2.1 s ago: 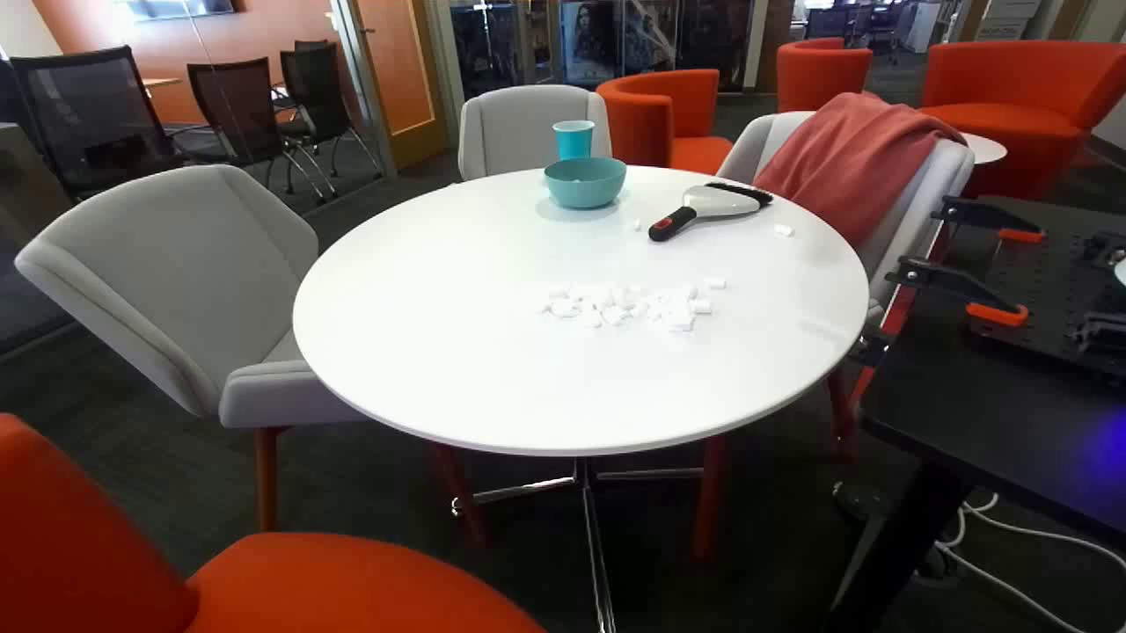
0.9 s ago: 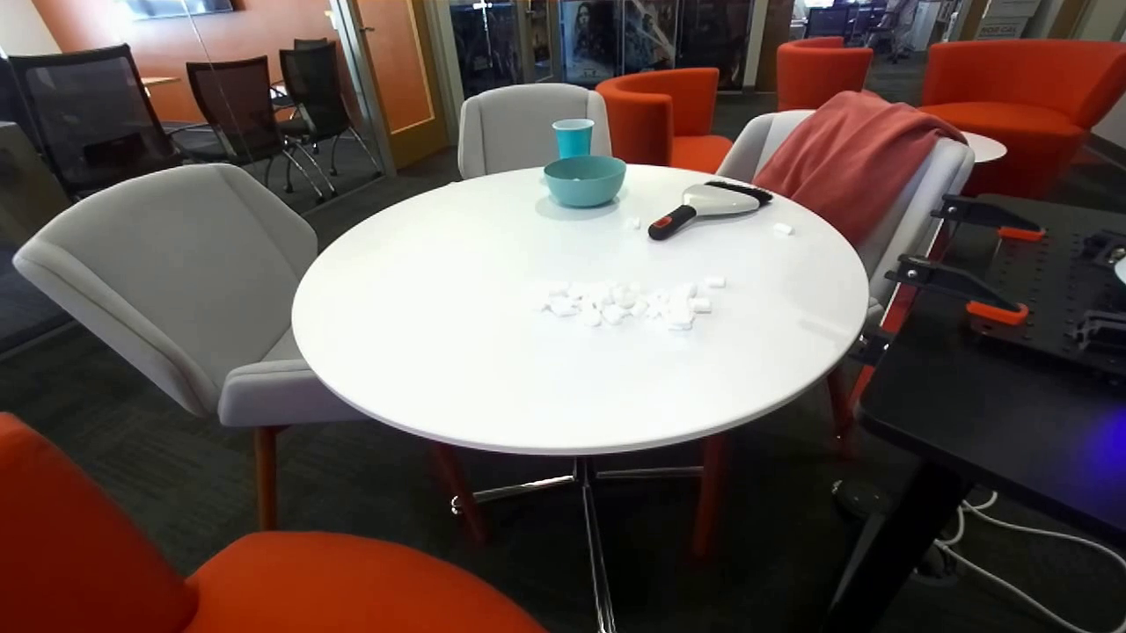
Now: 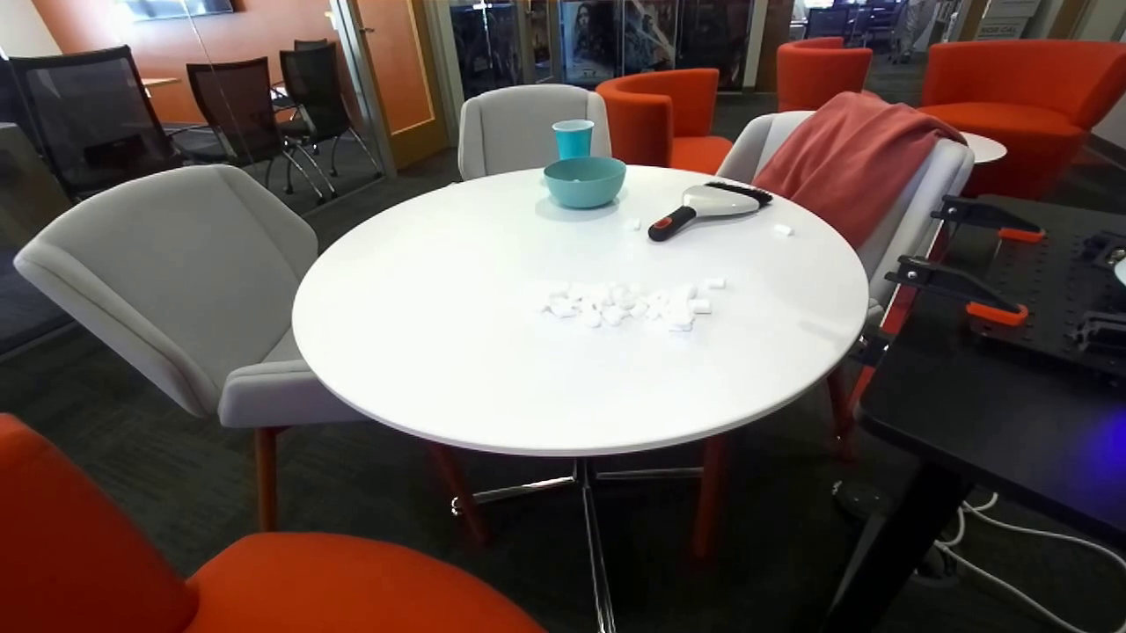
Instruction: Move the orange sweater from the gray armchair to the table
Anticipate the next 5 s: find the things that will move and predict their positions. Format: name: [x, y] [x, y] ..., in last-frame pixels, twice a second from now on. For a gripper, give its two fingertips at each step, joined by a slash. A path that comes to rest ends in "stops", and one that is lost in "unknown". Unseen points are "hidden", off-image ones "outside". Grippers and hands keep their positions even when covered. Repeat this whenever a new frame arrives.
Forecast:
gripper: outside outside outside outside [892, 21]/[845, 20] [875, 53]/[837, 47] [879, 71]/[841, 70] [868, 93]/[831, 91] [867, 99]/[831, 97] [867, 107]/[838, 107] [858, 107]/[851, 107]

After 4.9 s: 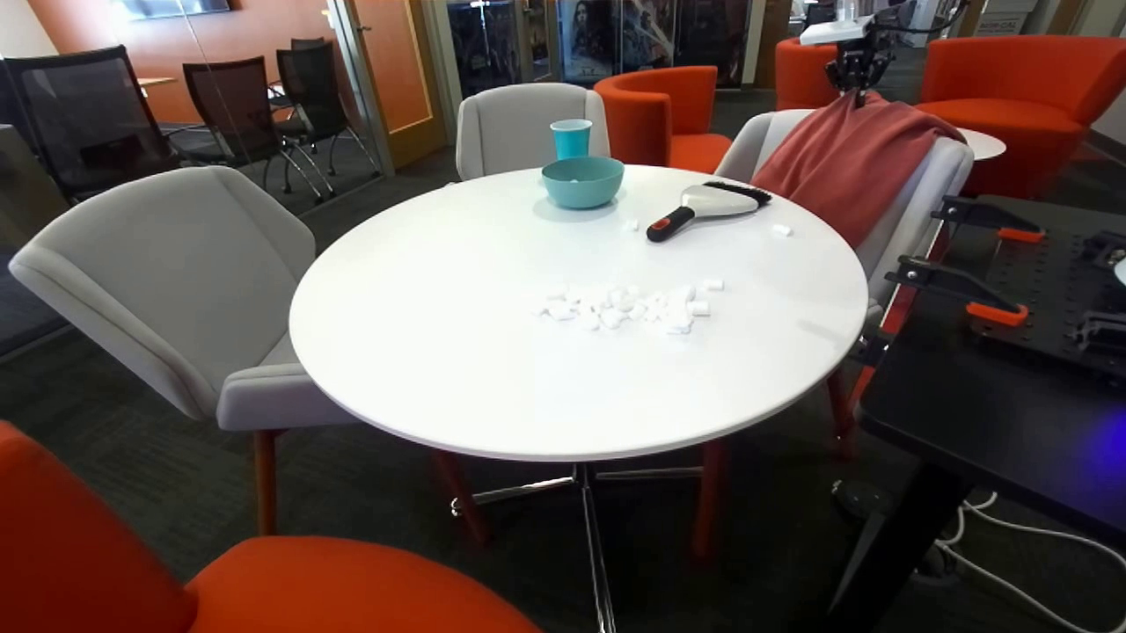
orange sweater: [851, 164] [851, 162] [844, 131] [840, 102] [840, 84] [842, 76] [820, 54] [822, 21] [786, 9] [718, 5] [675, 9]
gripper: [859, 108]/[849, 108] [858, 101]/[852, 101] [863, 40]/[856, 41] outside outside outside outside outside outside outside outside

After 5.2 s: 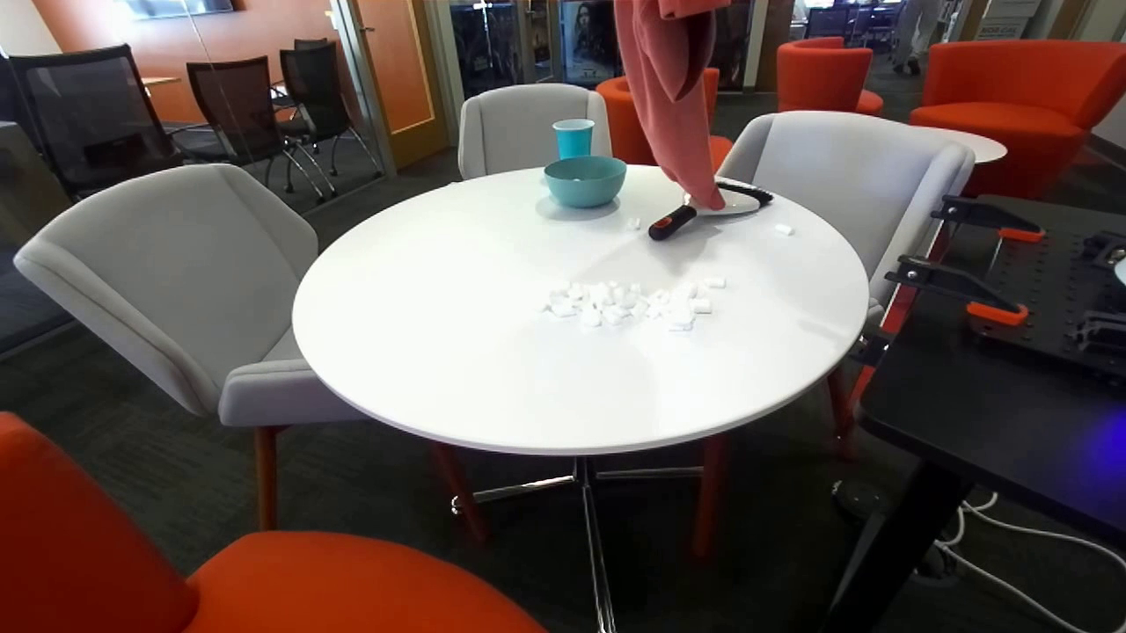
orange sweater: [663, 12] [622, 24] [581, 35] [533, 41] [490, 42] [475, 64] [464, 94] [462, 108] [462, 130] [463, 164] [464, 198]
gripper: outside outside outside outside outside outside outside outside outside [416, 8]/[418, 8] [442, 95]/[444, 96]

